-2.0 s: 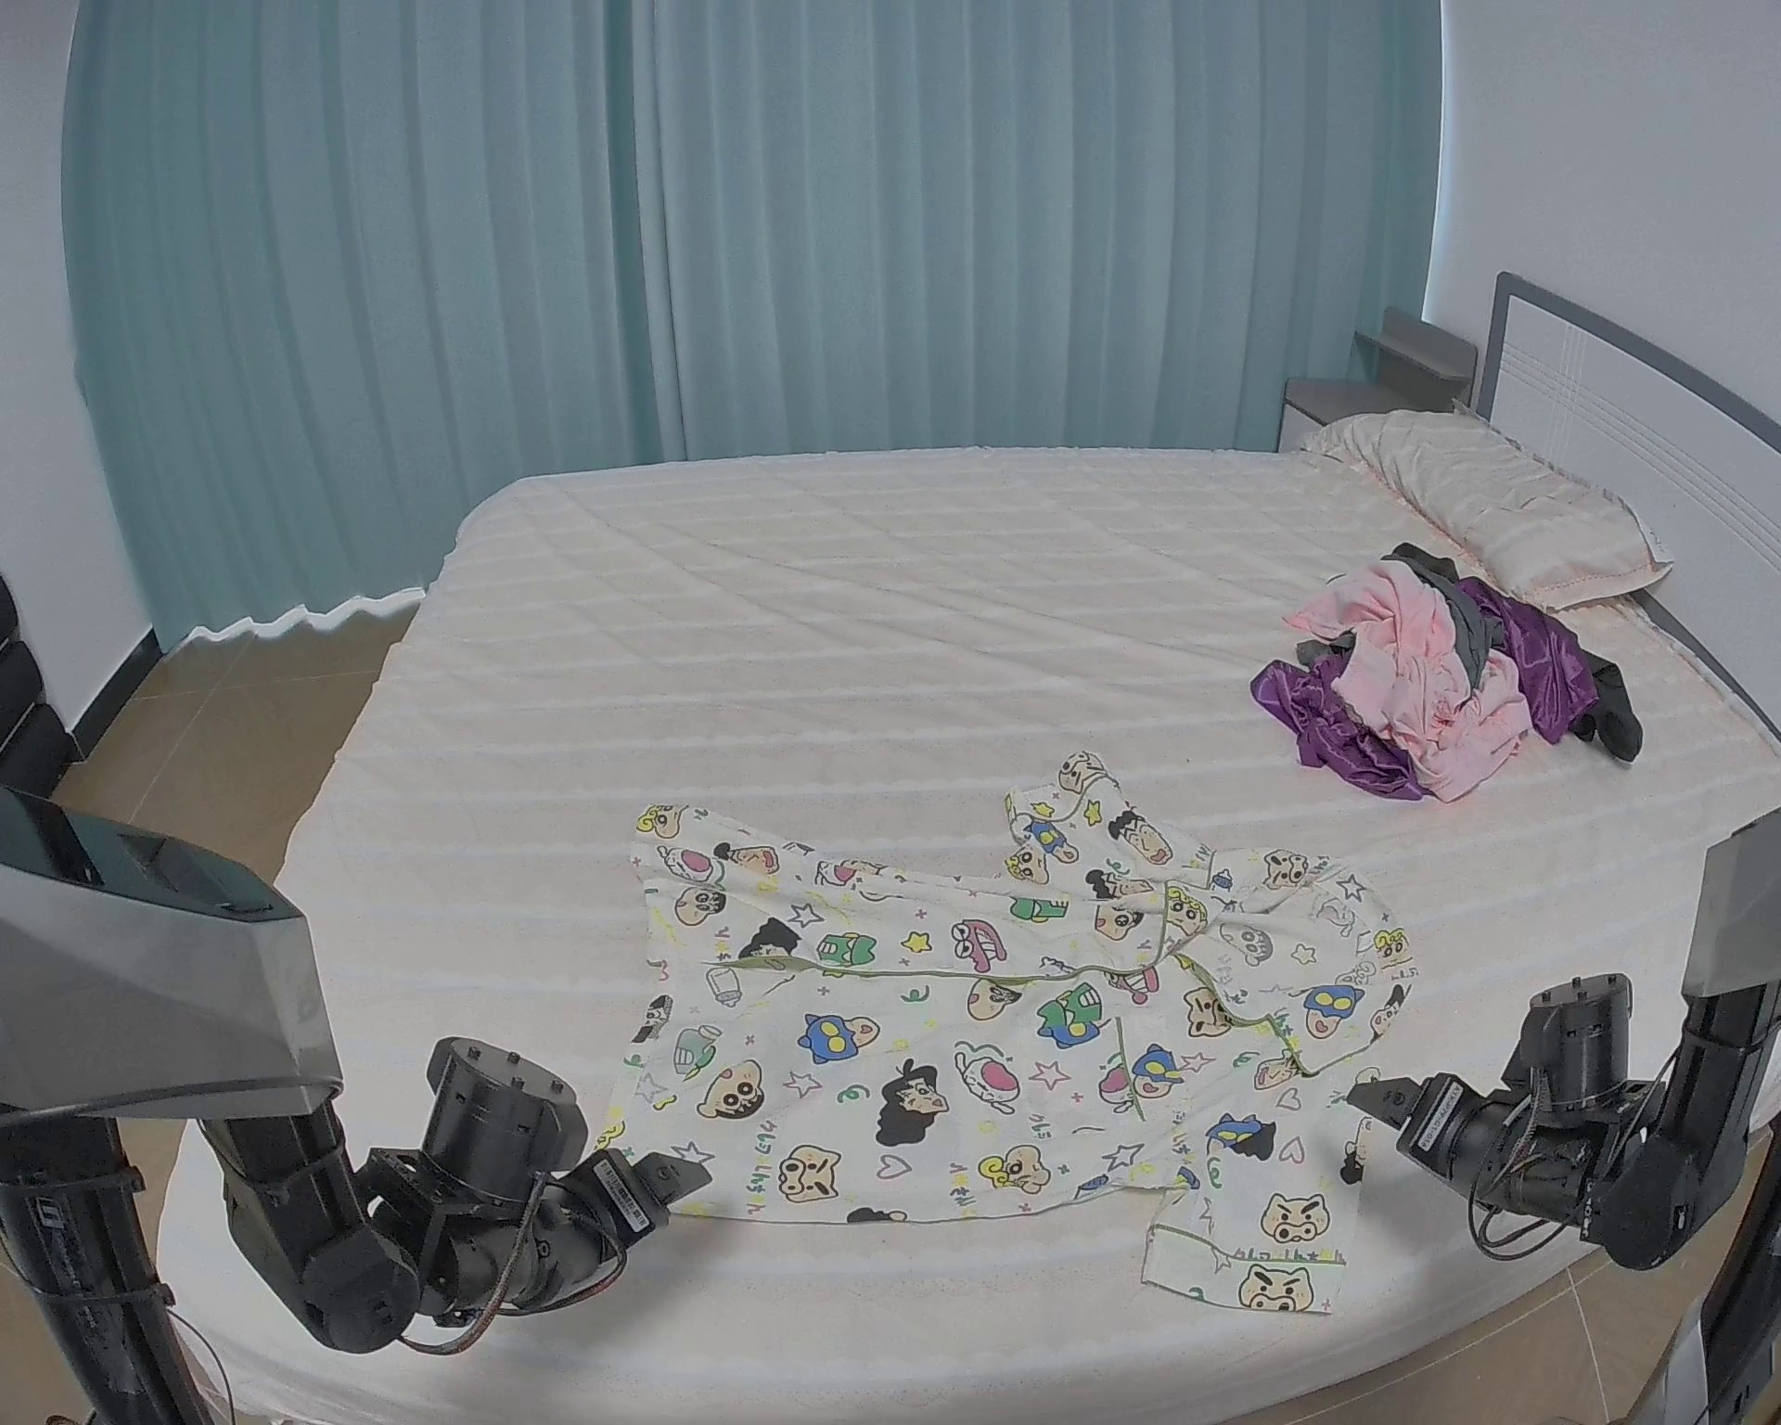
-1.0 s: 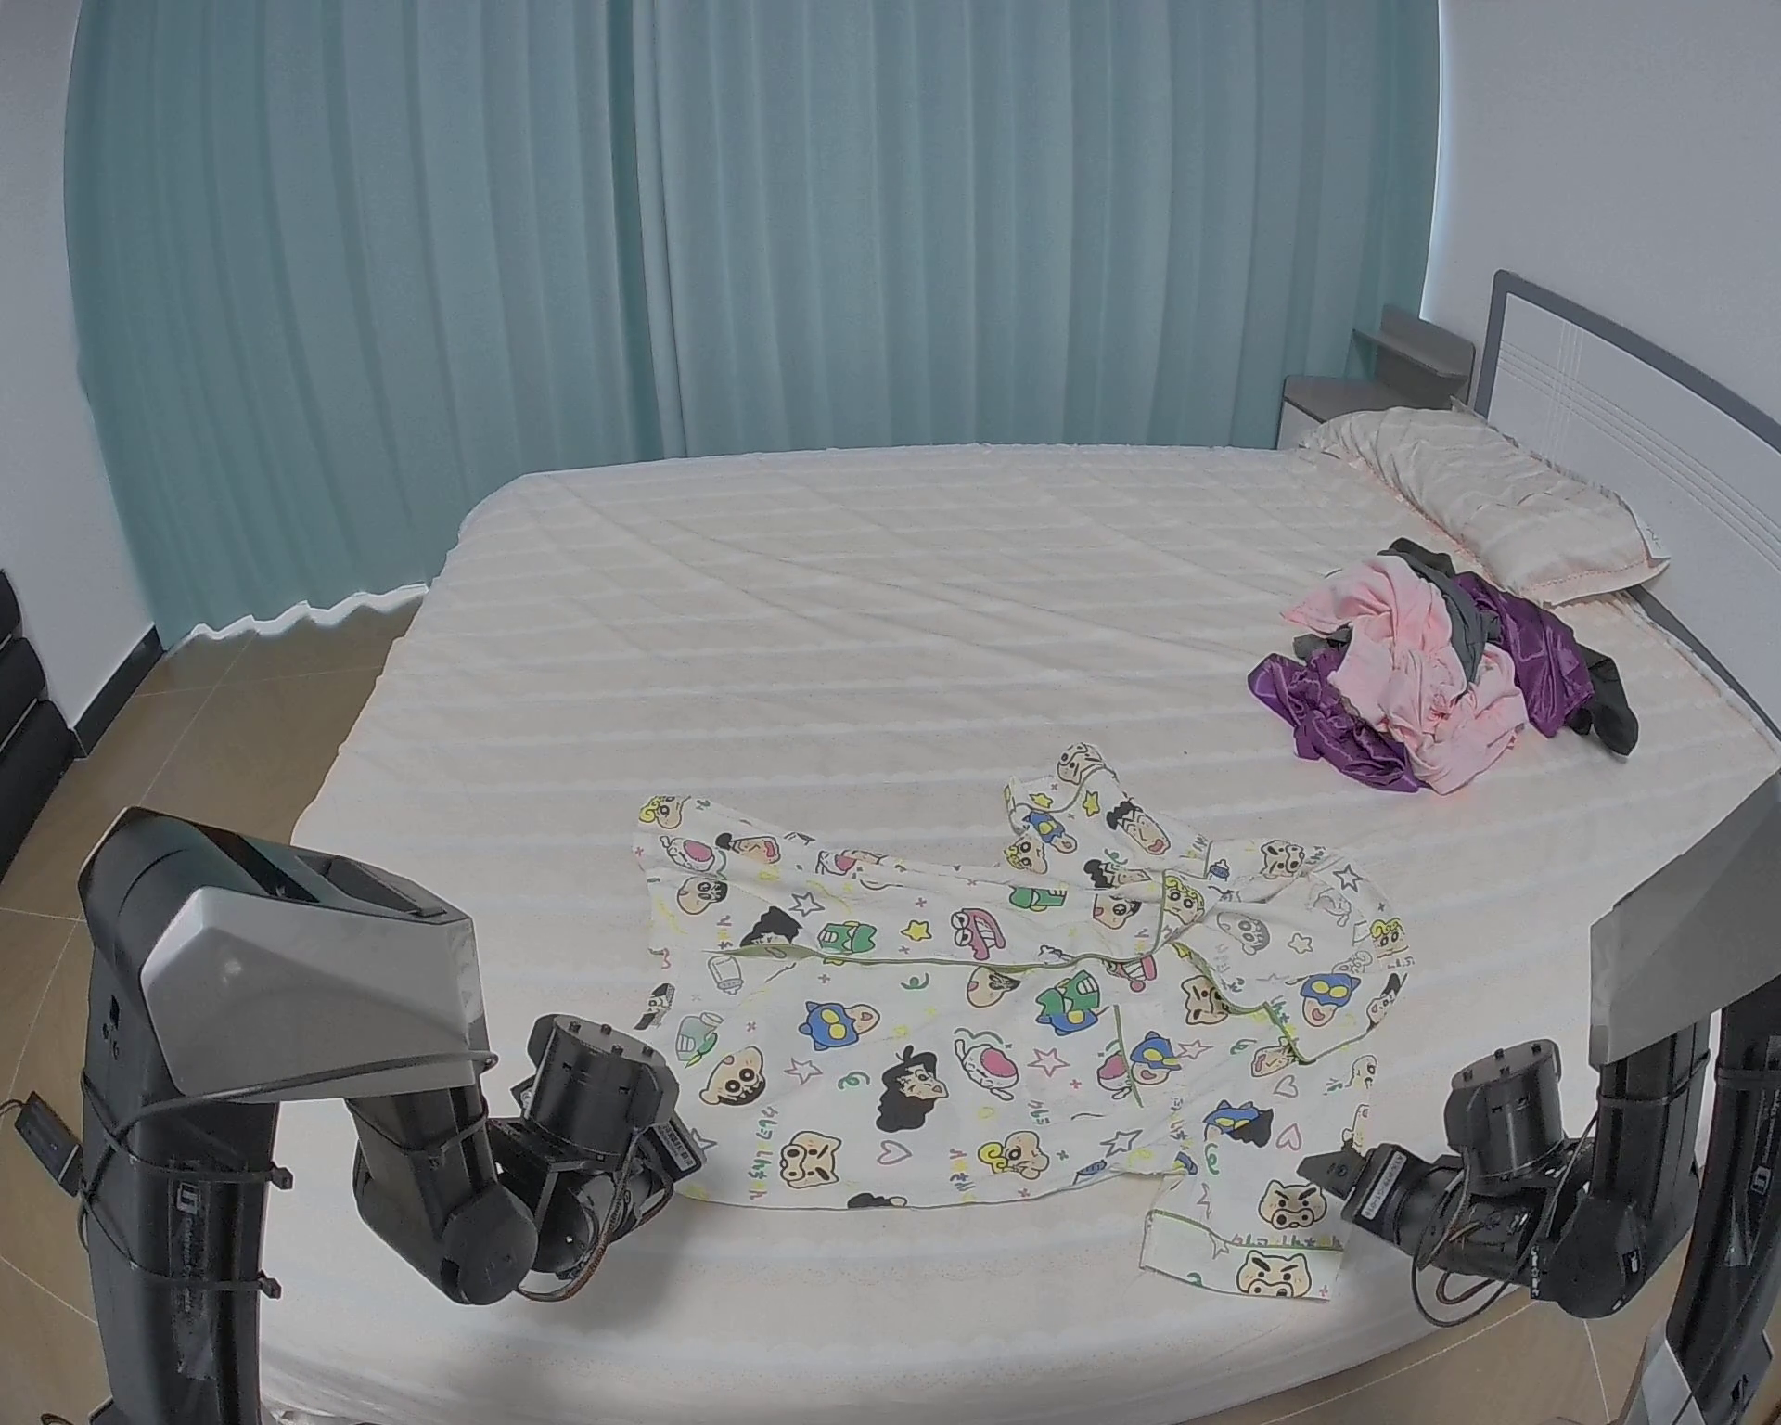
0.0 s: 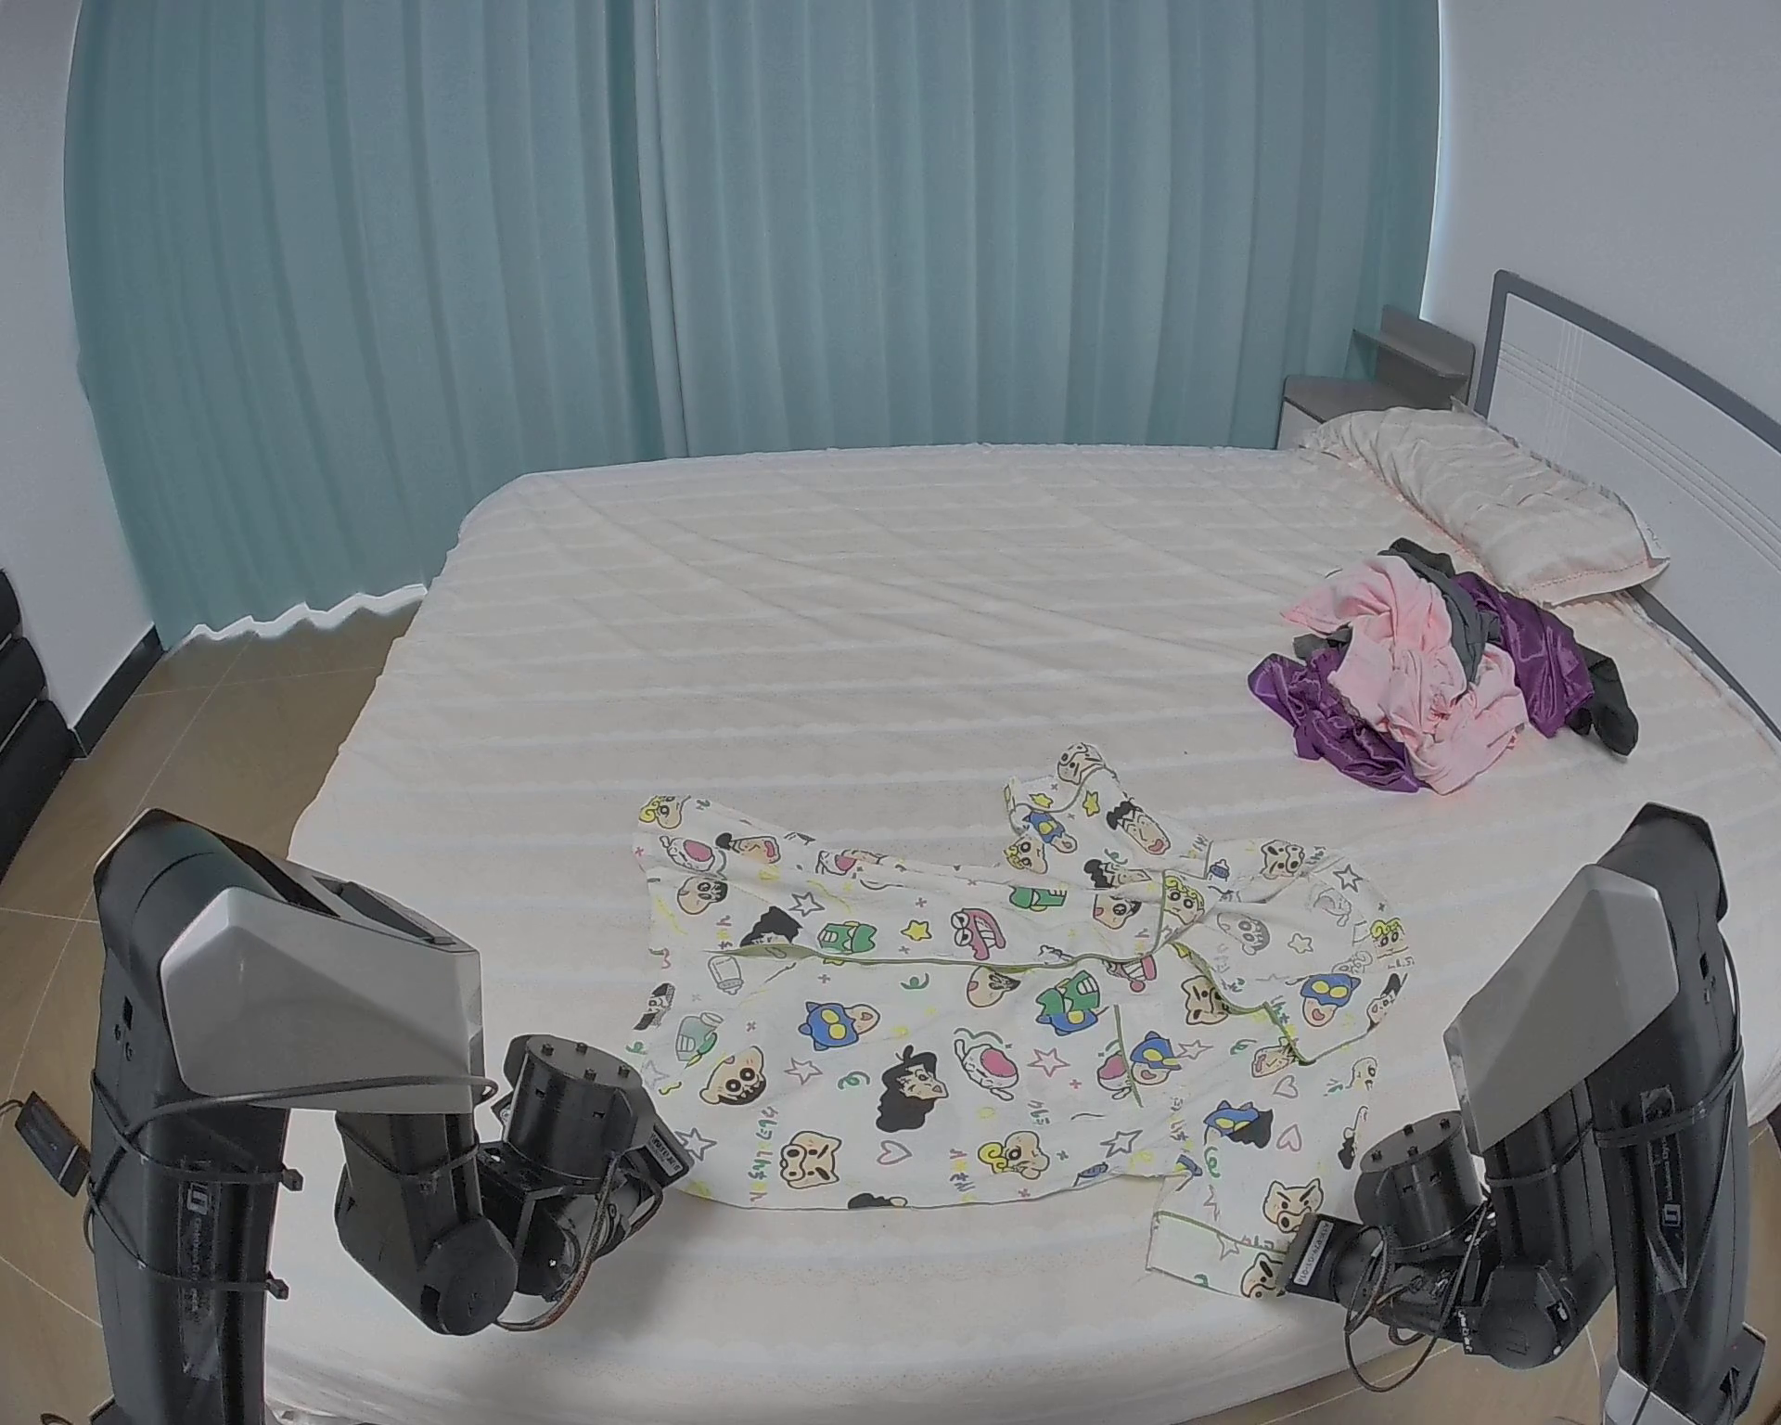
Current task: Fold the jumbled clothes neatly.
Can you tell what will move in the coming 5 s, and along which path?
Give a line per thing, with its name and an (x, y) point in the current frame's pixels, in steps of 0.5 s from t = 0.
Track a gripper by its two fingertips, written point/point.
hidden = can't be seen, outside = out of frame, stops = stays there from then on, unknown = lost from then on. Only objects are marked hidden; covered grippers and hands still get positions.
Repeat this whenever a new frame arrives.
white cartoon-print pajama shirt: (1016, 1024) (1016, 1027) (1015, 1040) (1009, 1064) (1001, 1094) (996, 1105) stops
robot's left gripper: (638, 1141)/(642, 1138) (625, 1154)/(629, 1152) (625, 1220)/(630, 1219) (622, 1305)/(627, 1305) (612, 1369)/(618, 1369) (601, 1391)/(615, 1393) (497, 1337)/(641, 1353) (565, 1225)/(676, 1192) (593, 1222)/(709, 1215) (620, 1245)/(740, 1245) (673, 1240)/(678, 1240)
robot's right gripper: (1300, 1247)/(1308, 1249) (1357, 1254)/(1363, 1255) (1389, 1254)/(1396, 1255) (1405, 1279)/(1411, 1278) (1409, 1307)/(1416, 1306) (1401, 1317)/(1415, 1315) (1351, 1277)/(1468, 1272) (1350, 1184)/(1454, 1210) (1339, 1176)/(1441, 1197) stops

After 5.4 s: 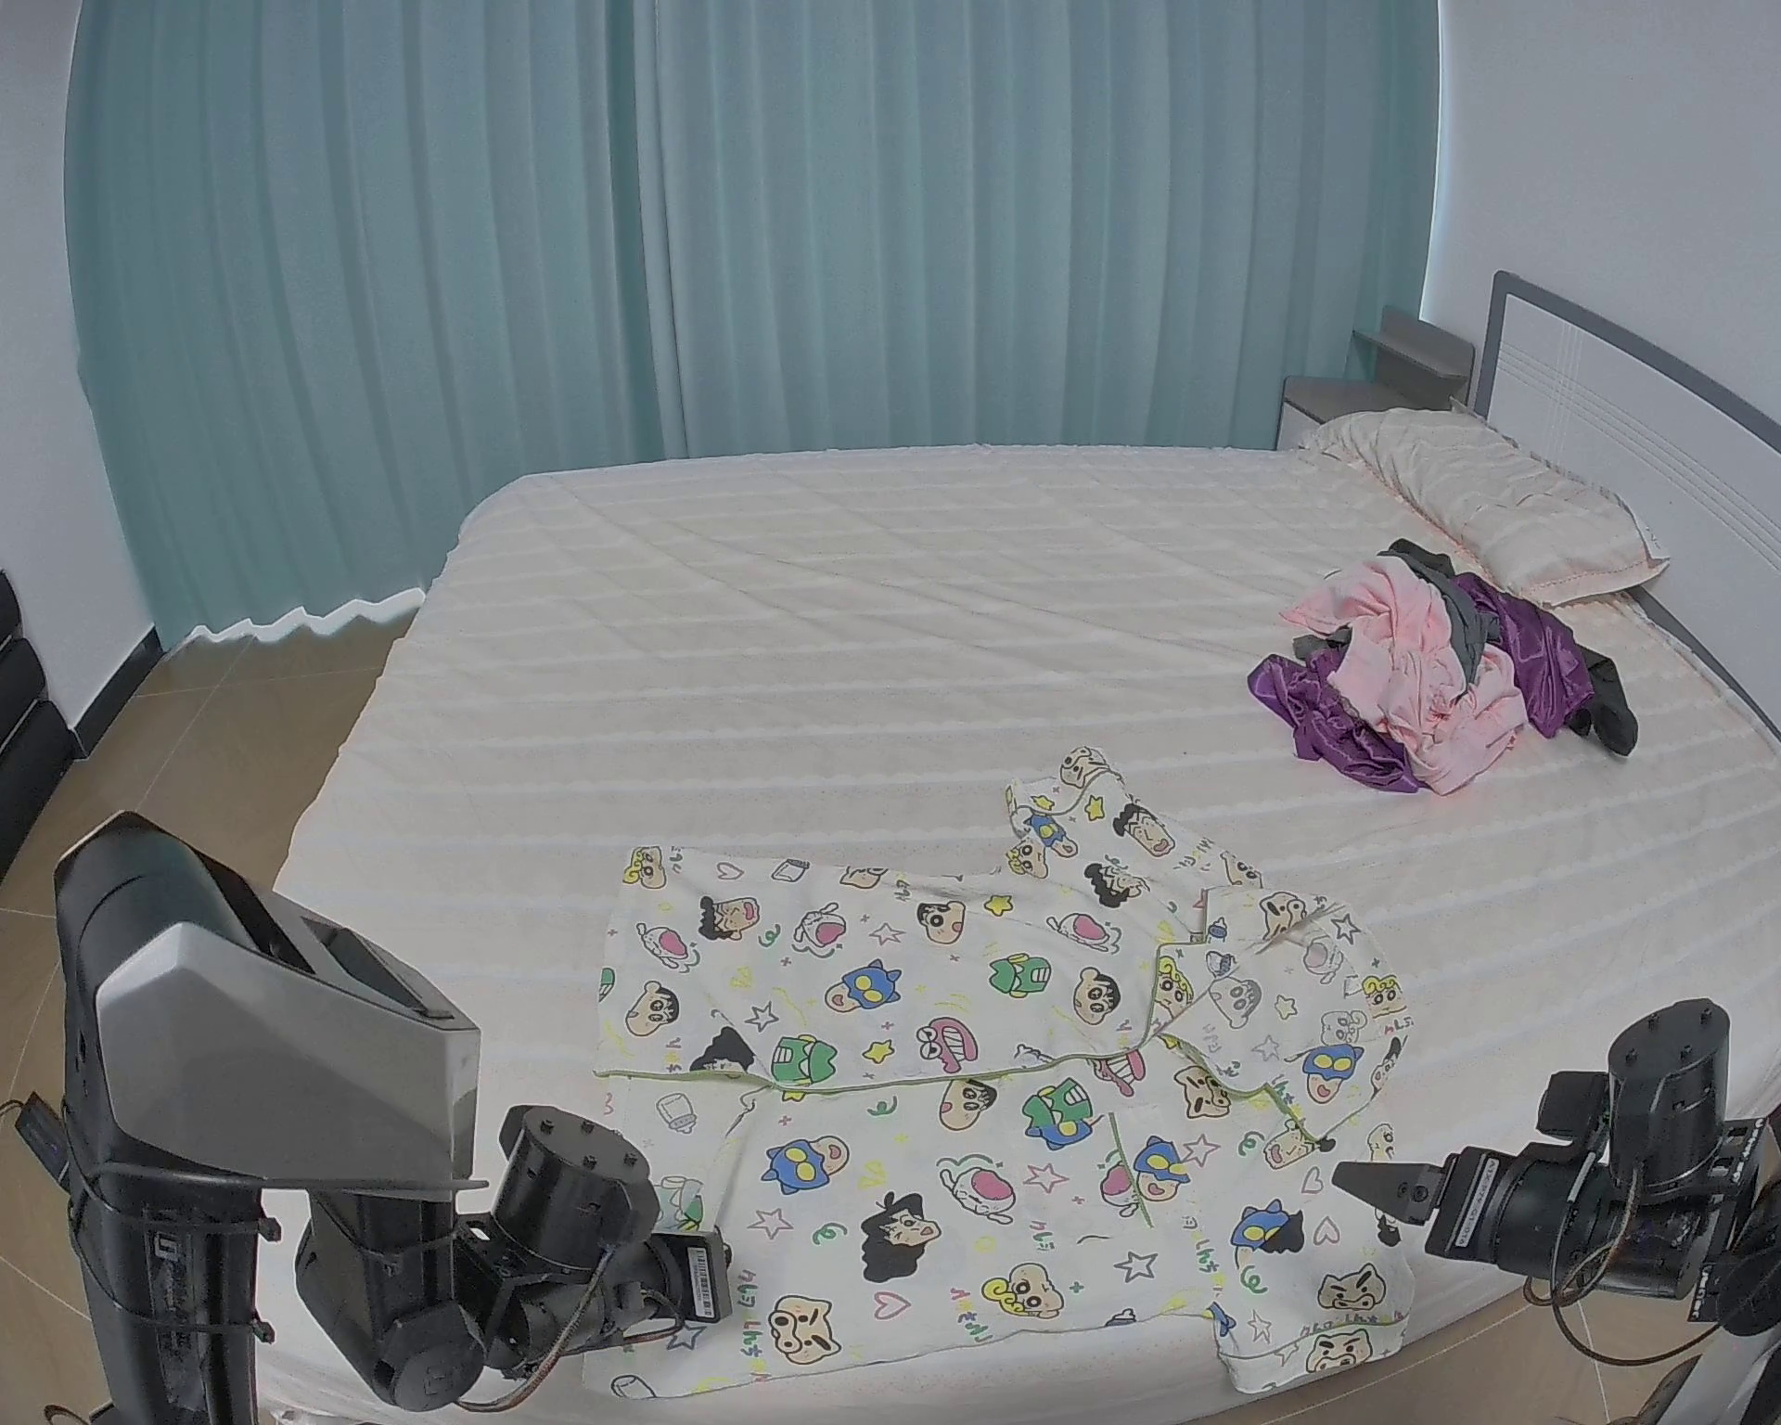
robot's left gripper: (703, 1240)/(708, 1240) (760, 1278)/(765, 1279) (797, 1301)/(802, 1302) (814, 1333)/(819, 1335) (825, 1325)/(831, 1327) (684, 1217)/(781, 1174) (610, 1302)/(718, 1234) (650, 1297)/(767, 1240) (671, 1302)/(797, 1255) (719, 1281)/(727, 1278) (671, 1244)/(677, 1242)

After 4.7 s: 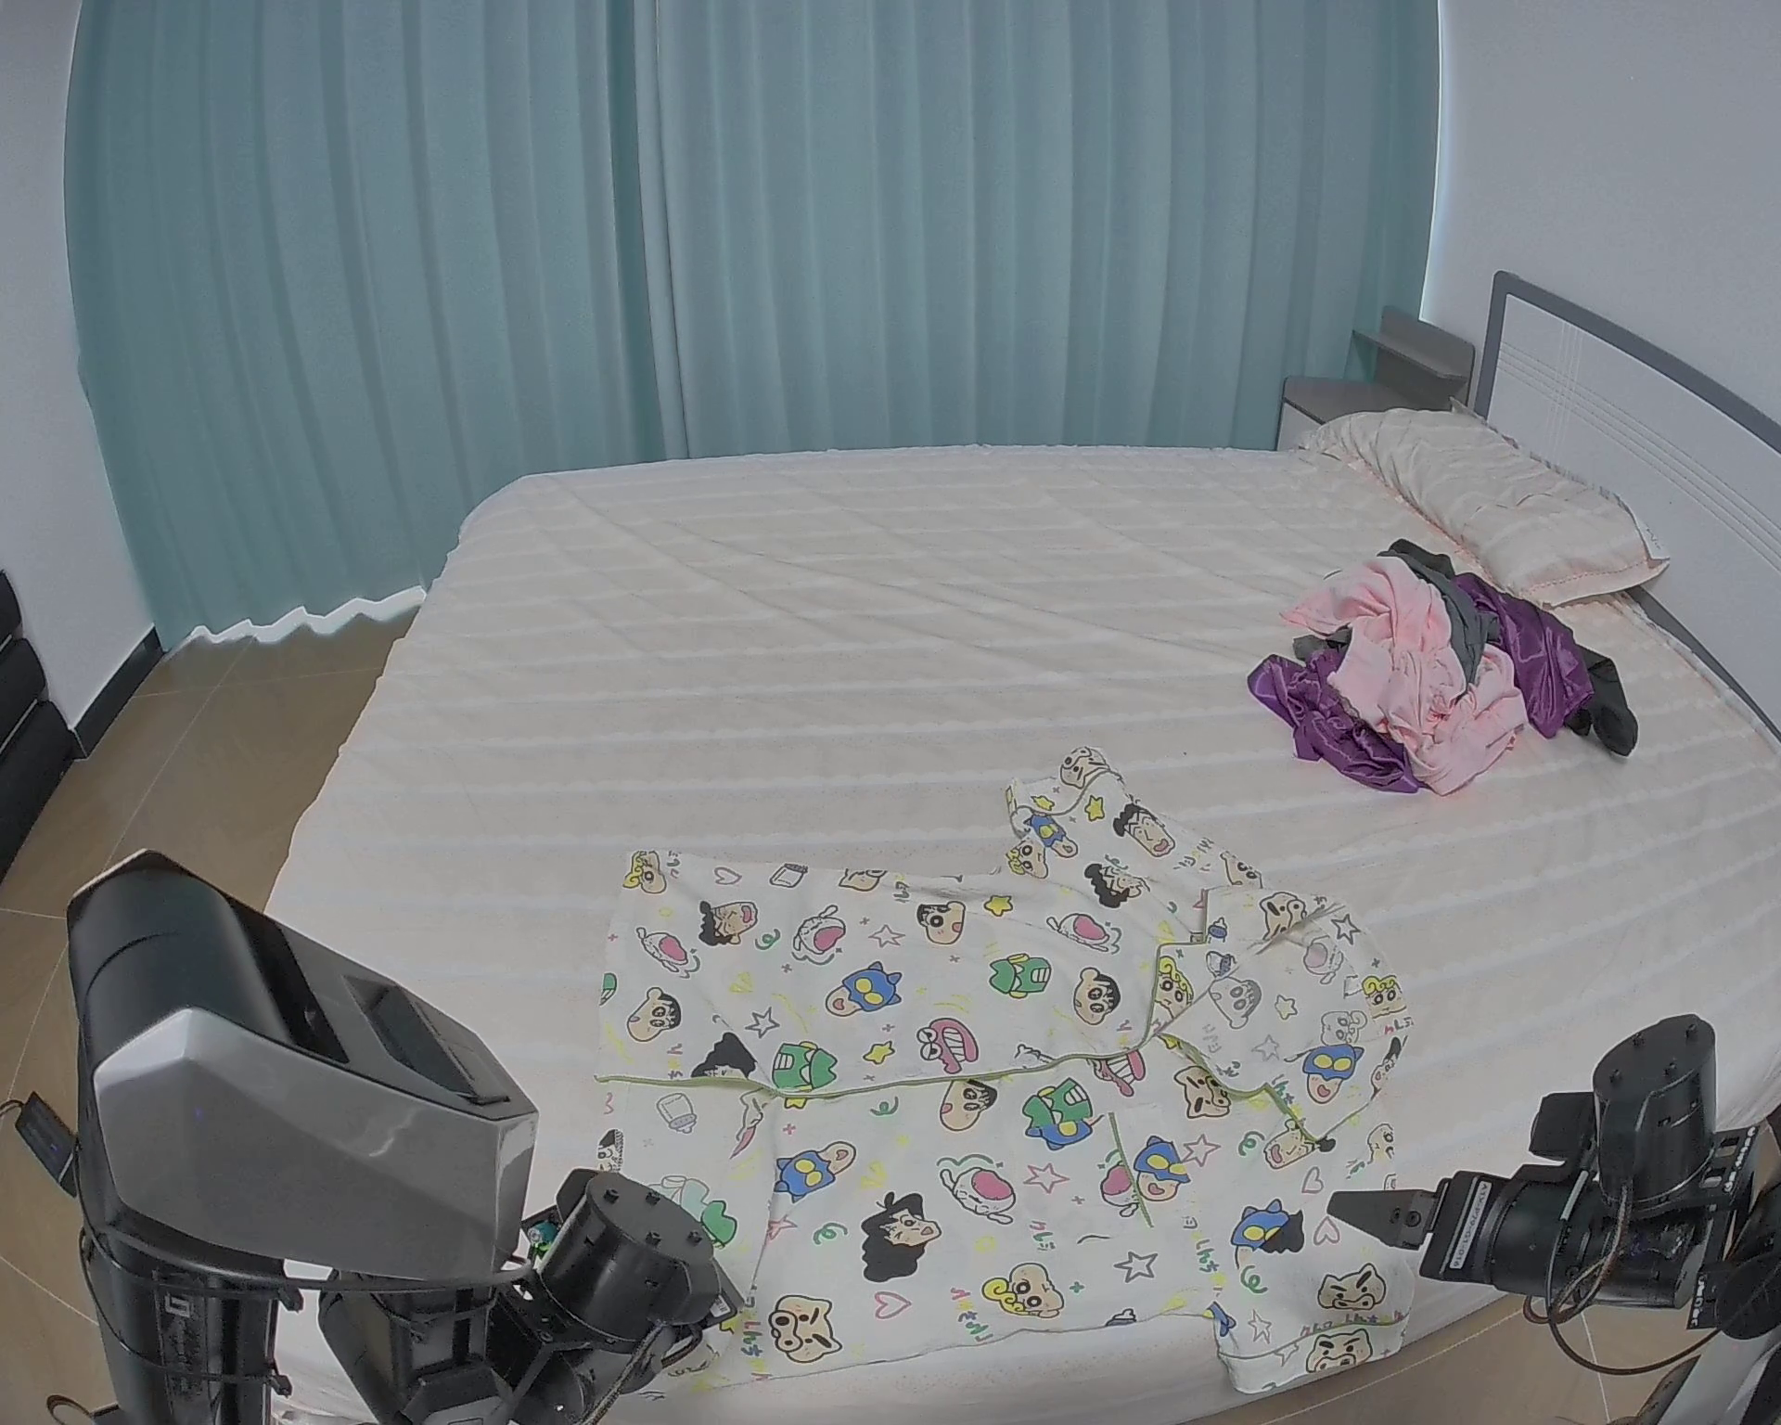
robot's left gripper: (688, 1266)/(694, 1263) (655, 1202)/(662, 1201) (575, 1174)/(591, 1171) (517, 1182)/(631, 1139) (571, 1159)/(671, 1142) (554, 1172)/(656, 1156) (600, 1180)/(605, 1179) (641, 1209)/(646, 1209) (734, 1241)/(739, 1242) (692, 1241)/(824, 1253) (730, 1267)/(868, 1272)

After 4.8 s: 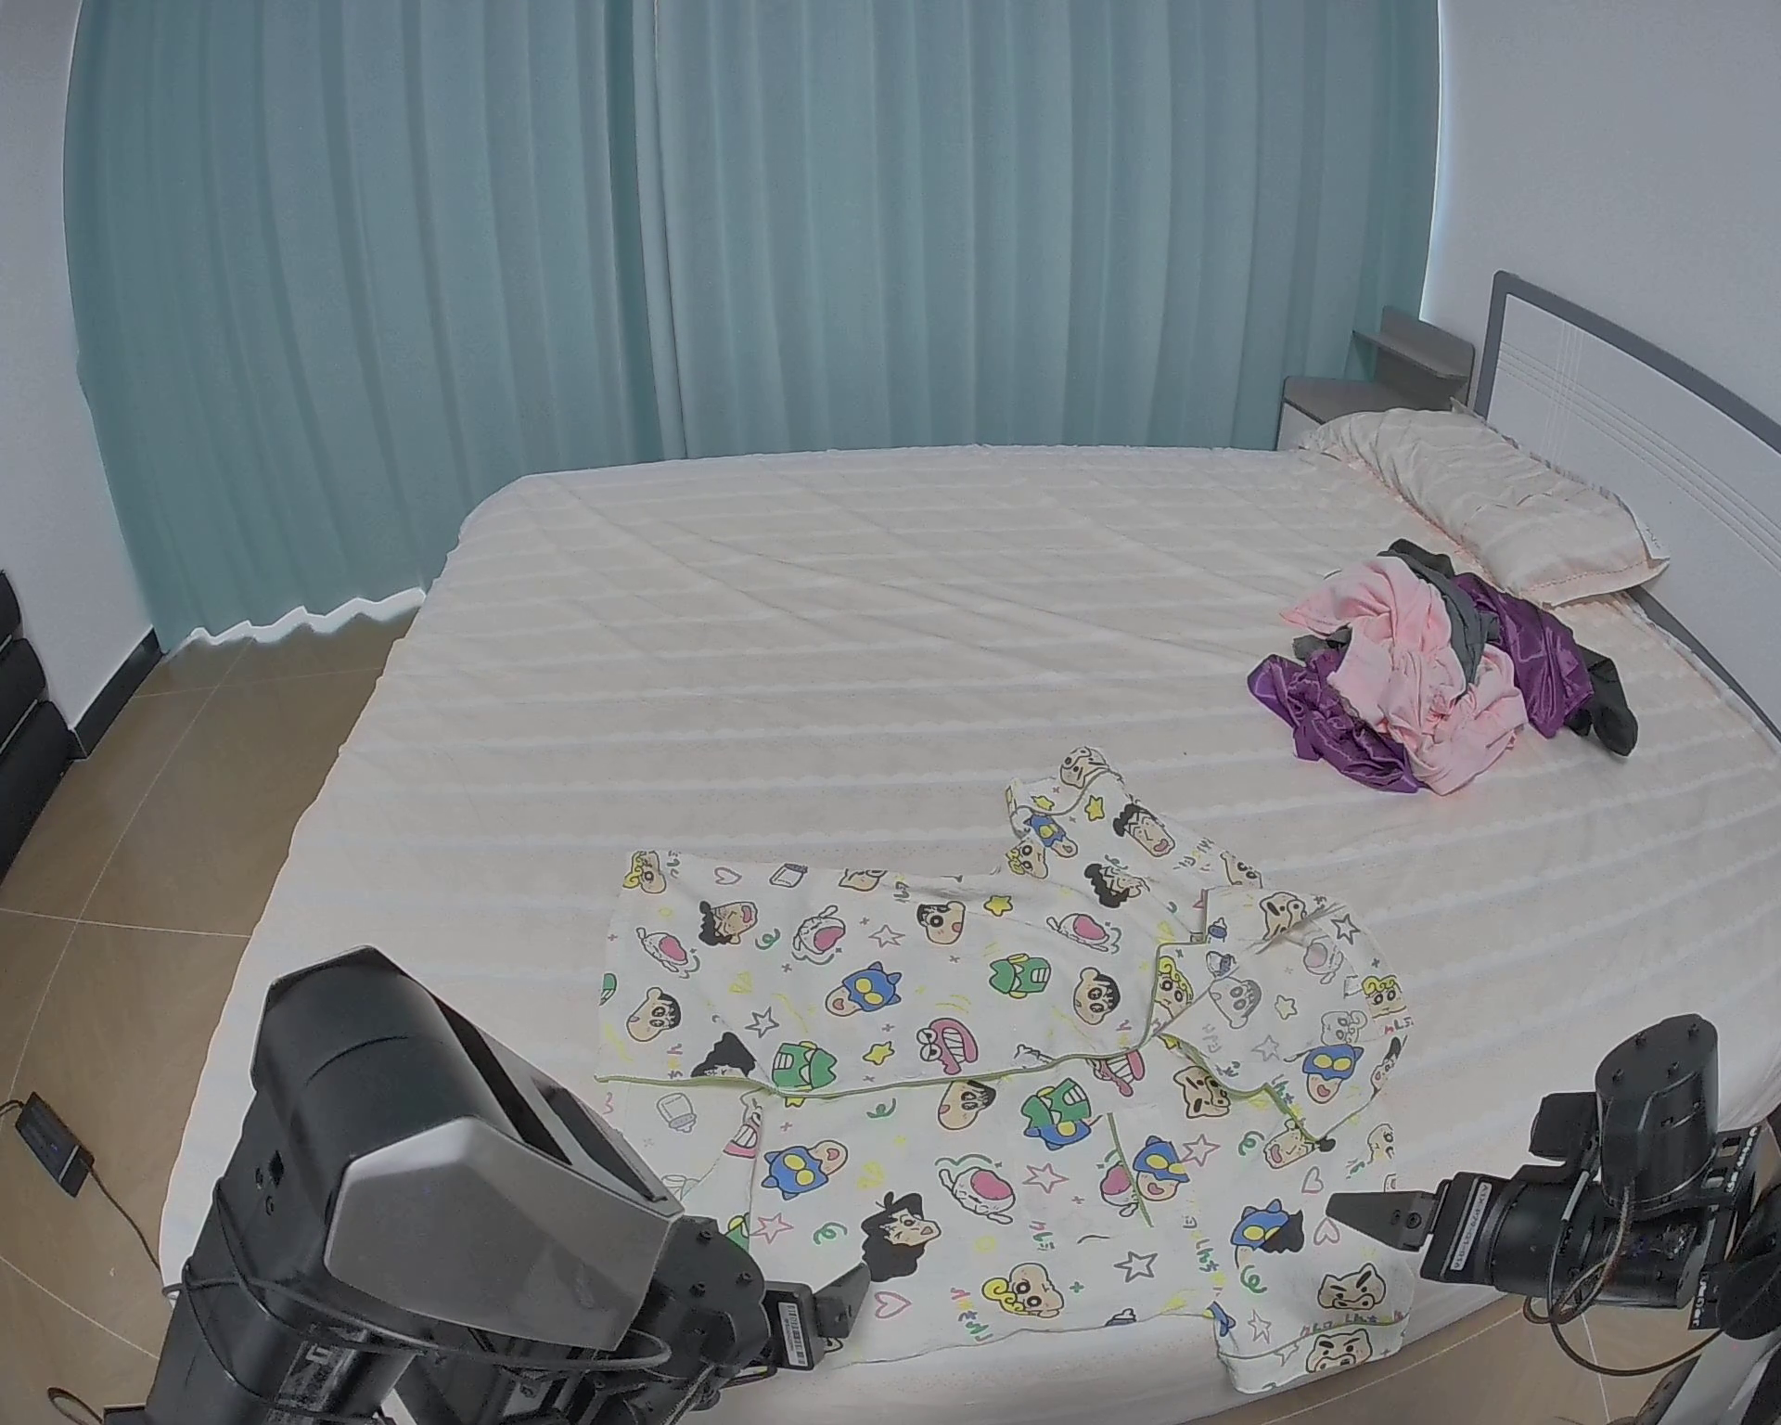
robot's left gripper: (717, 1259)/(854, 1268) (748, 1285)/(884, 1283) (706, 1215)/(816, 1159) (623, 1285)/(730, 1226) (647, 1267)/(756, 1213) (669, 1252)/(744, 1221) (669, 1214)/(675, 1212) (603, 1128)/(608, 1126) (573, 1093)/(578, 1090) (548, 1096)/(581, 1077) (487, 1141)/(572, 1075)

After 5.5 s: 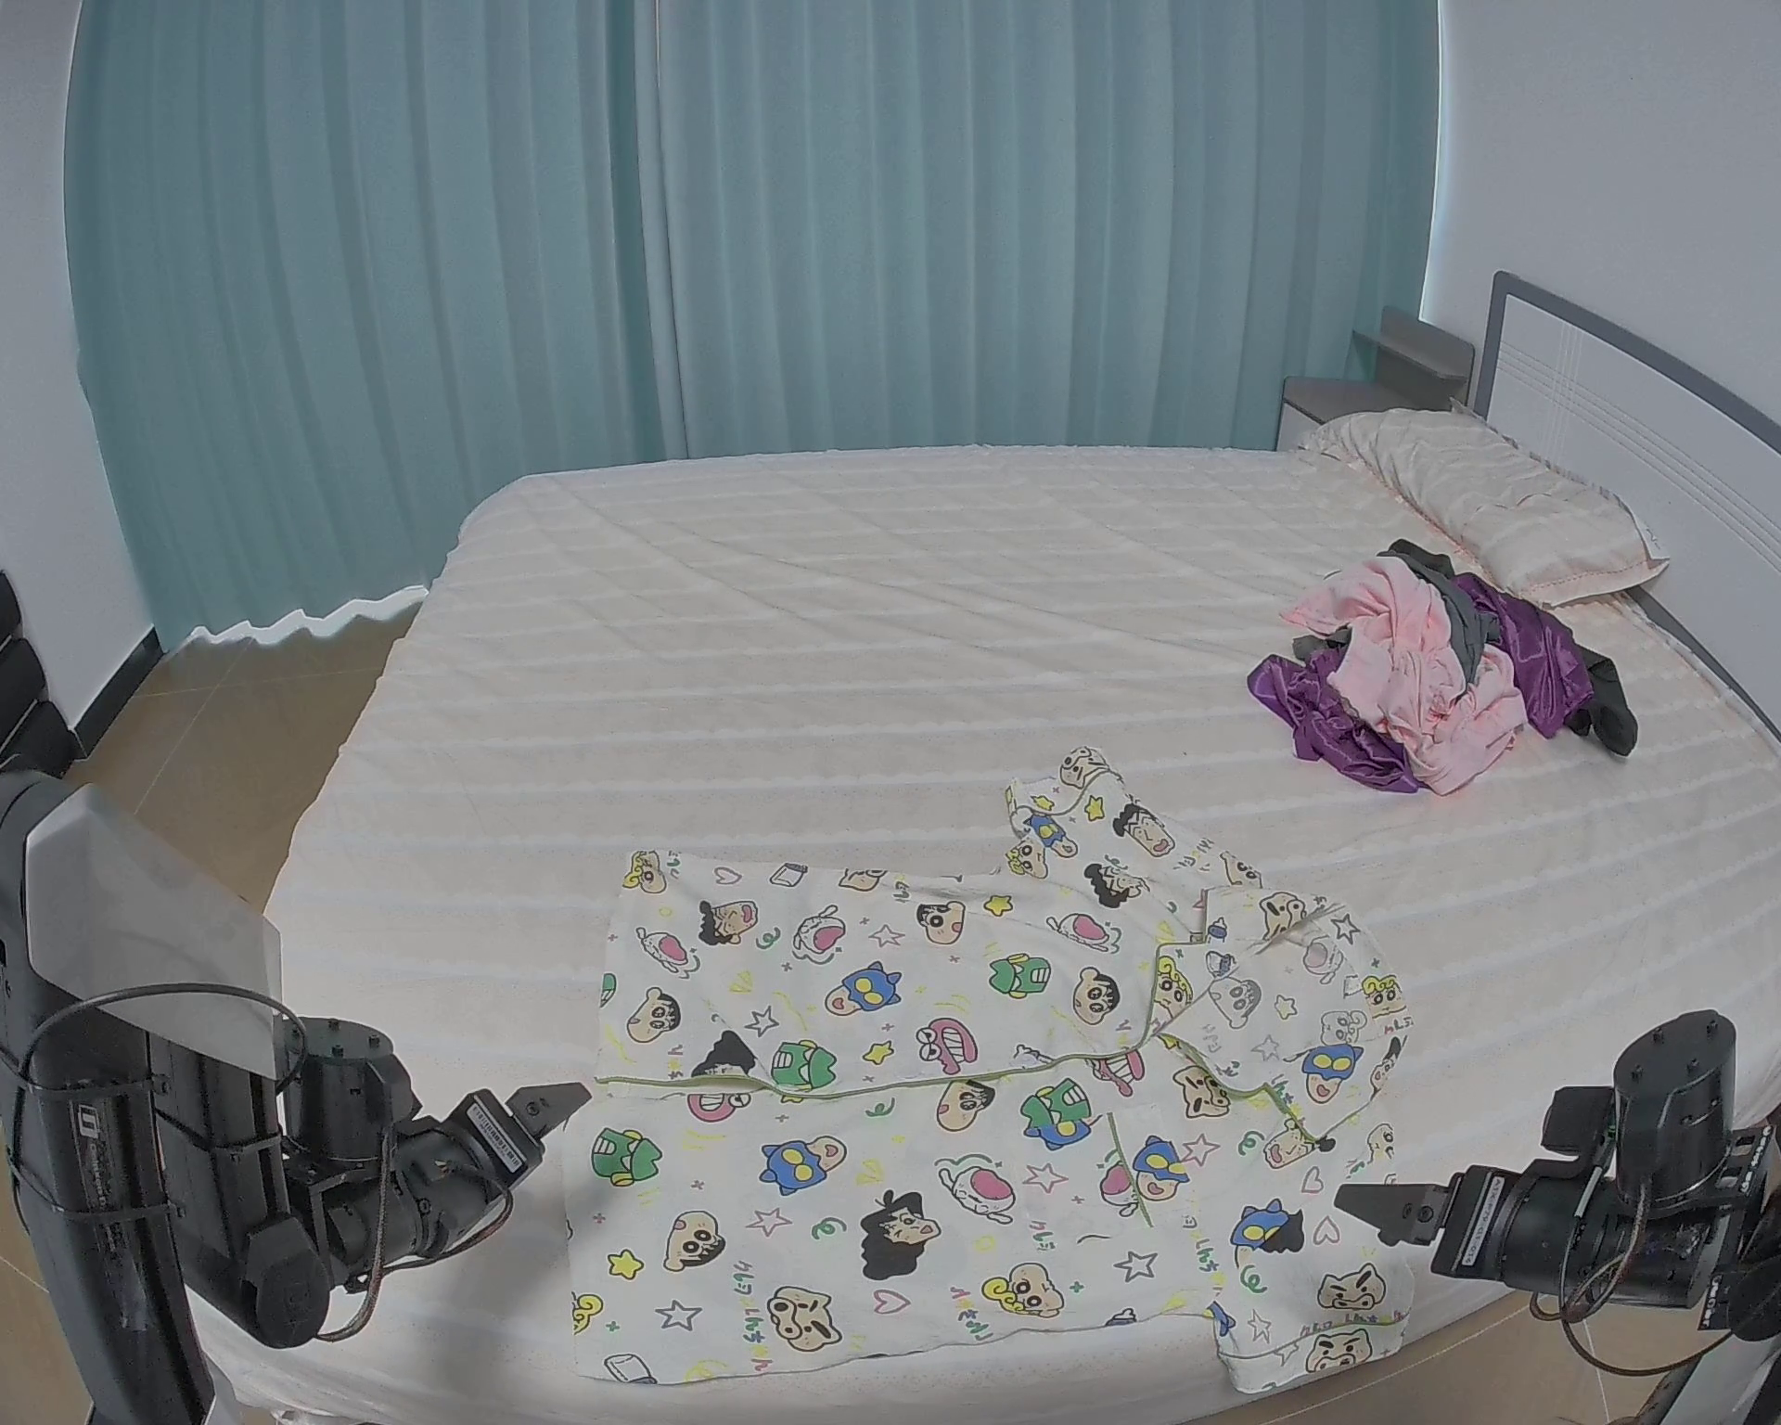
white cartoon-print pajama shirt: (991, 1108) (991, 1108) (991, 1108) (991, 1108) (990, 1108) (988, 1108) (985, 1108) (985, 1108) (985, 1108) (977, 1108) (885, 1111)
robot's left gripper: (504, 1168)/(581, 1093) (560, 1043)/(644, 974) (582, 1022)/(677, 978) (590, 1051)/(689, 1010) (613, 1049)/(620, 1047) (592, 1053)/(597, 1051) (575, 1072)/(580, 1071) (531, 1084)/(616, 1053) (492, 1079)/(577, 1004) (538, 1095)/(622, 1010) (539, 1078)/(616, 985)
robot's right gripper: (1344, 1193)/(1443, 1212) (1344, 1192)/(1444, 1211) (1343, 1196)/(1443, 1213) (1342, 1197)/(1443, 1214) (1344, 1194)/(1444, 1213) (1345, 1194)/(1444, 1213) (1345, 1194)/(1444, 1213) (1349, 1187)/(1447, 1209) (1348, 1102)/(1444, 1132) (1326, 1061)/(1428, 1091) (1285, 998)/(1391, 1035)

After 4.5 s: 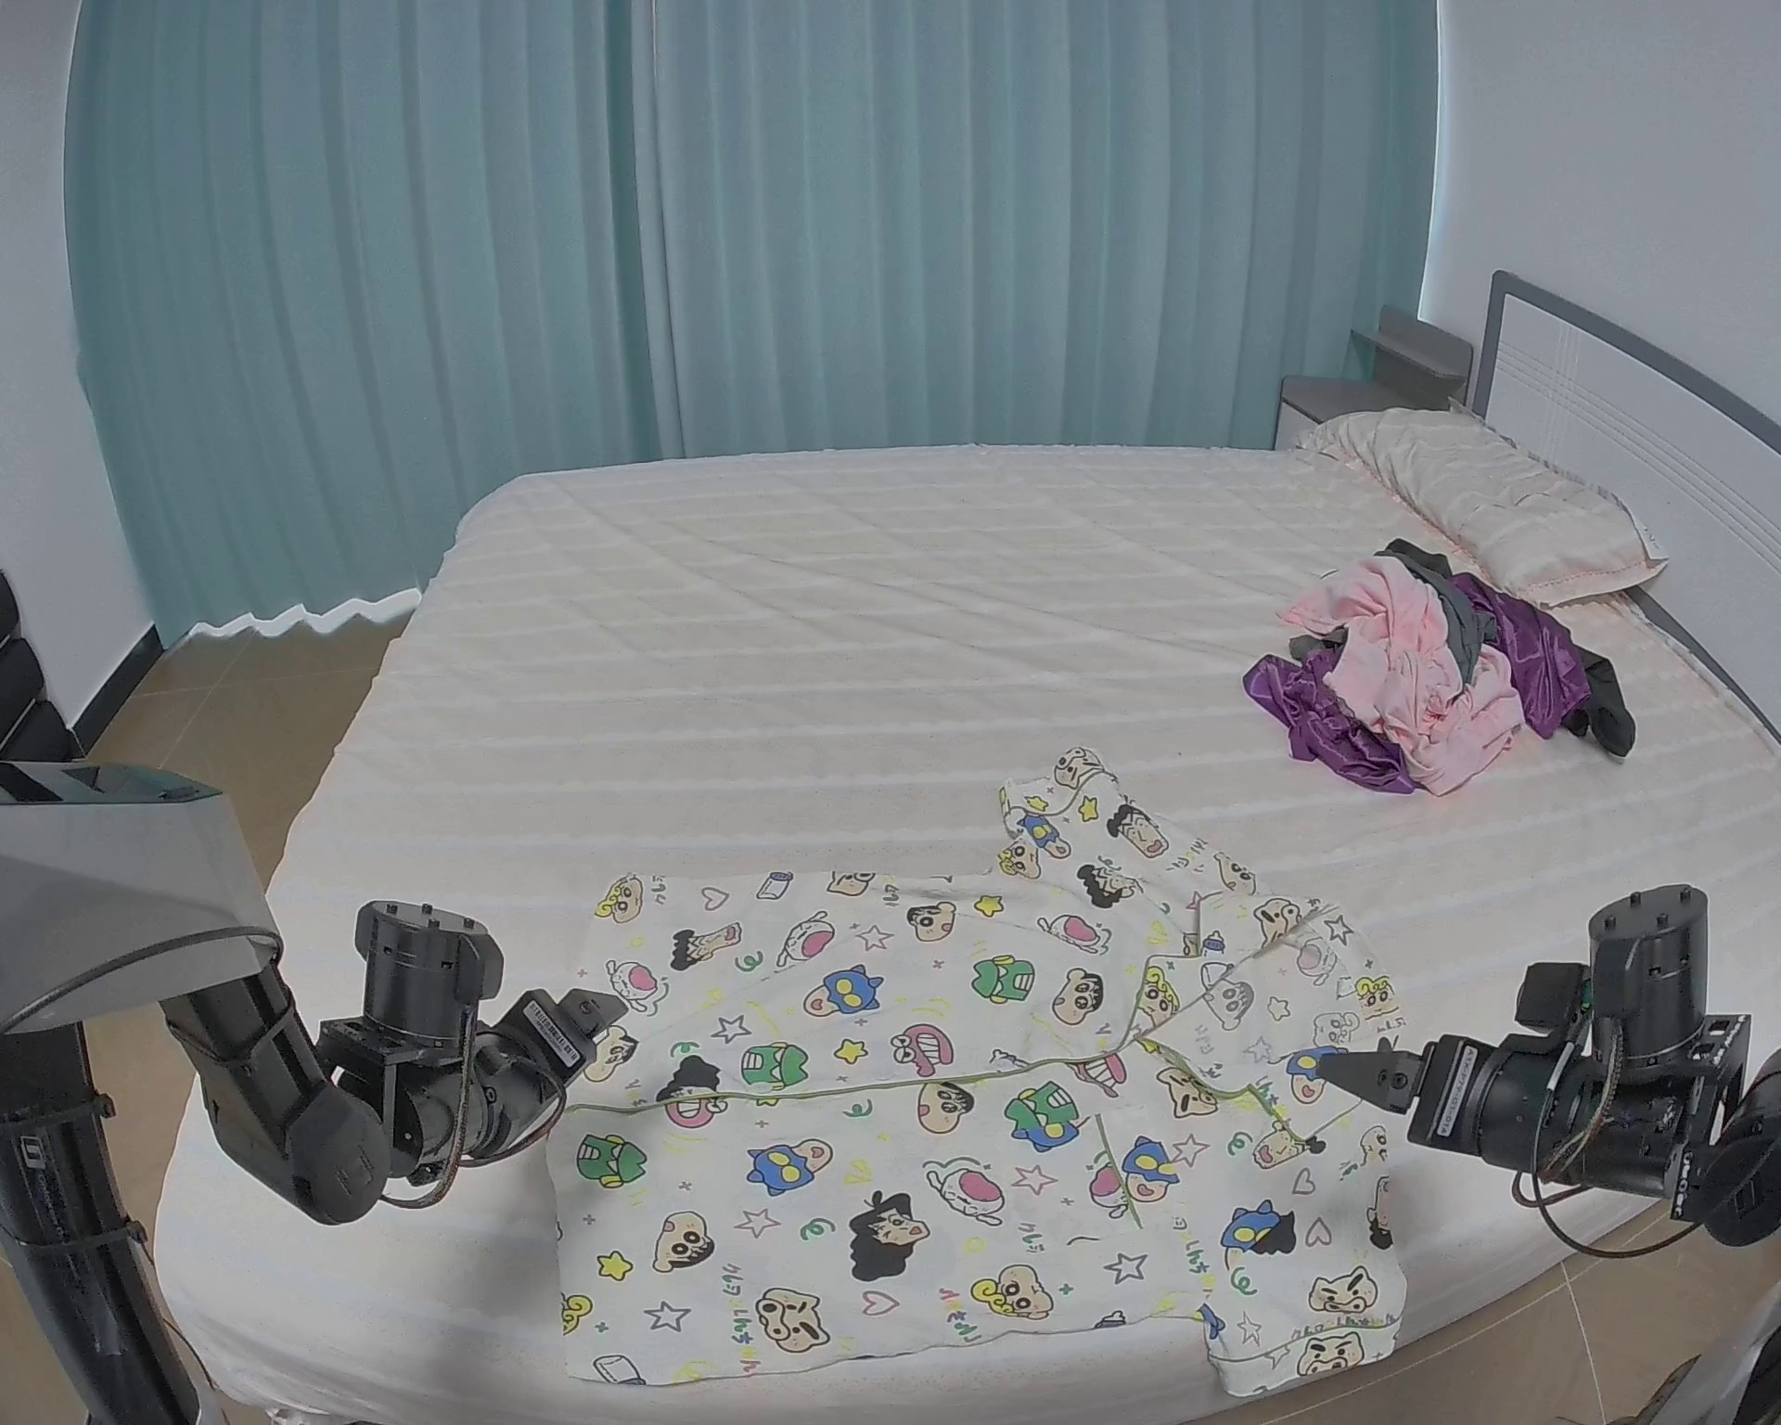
white cartoon-print pajama shirt: (977, 1108) (885, 1111) (874, 1152) (874, 1174) stops
robot's left gripper: (538, 1095)/(622, 1010) (539, 1078)/(616, 985) (533, 1074)/(605, 978) (501, 1110)/(561, 1006) (487, 1130)/(539, 1025) (493, 1149)/(546, 1045) stops
robot's right gripper: (1326, 1061)/(1428, 1091) (1285, 998)/(1391, 1035) (1215, 908)/(1322, 954) (1142, 827)/(1245, 876) (1061, 799)/(1161, 842) (1064, 855)/(1157, 895) (1070, 886)/(1156, 922) (1138, 885)/(1143, 888) (1180, 892)/(1189, 897) (1127, 823)/(1211, 874) (1087, 930)/(1177, 971)

